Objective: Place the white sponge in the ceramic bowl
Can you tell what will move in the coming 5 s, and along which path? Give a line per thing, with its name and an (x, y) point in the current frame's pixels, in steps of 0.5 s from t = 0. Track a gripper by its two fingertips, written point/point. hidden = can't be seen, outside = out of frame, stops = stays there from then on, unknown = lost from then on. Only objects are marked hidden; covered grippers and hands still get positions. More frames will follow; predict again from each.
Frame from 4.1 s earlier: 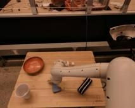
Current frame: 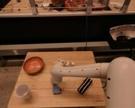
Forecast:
blue-gray sponge: (57, 89) (57, 89) (57, 89) (57, 89) (55, 85) (52, 80) (50, 76) (46, 72) (42, 68) (39, 66) (38, 66)
robot's right gripper: (56, 87)/(51, 85) (54, 86)/(53, 85) (54, 86)/(53, 85) (54, 86)/(54, 85) (52, 82)/(52, 82) (51, 78)/(50, 77) (49, 74)/(48, 74) (45, 70)/(45, 70) (41, 67)/(41, 66) (38, 64)/(37, 64) (37, 65)/(34, 64)

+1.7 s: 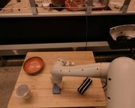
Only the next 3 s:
blue-gray sponge: (57, 89) (54, 83) (51, 78) (48, 74) (45, 70) (41, 67) (39, 66)
robot's right gripper: (54, 86)/(53, 85) (52, 81)/(51, 80) (50, 75)/(50, 75) (47, 72)/(47, 71) (44, 69)/(43, 68) (40, 66)/(39, 65) (37, 64)/(37, 64)

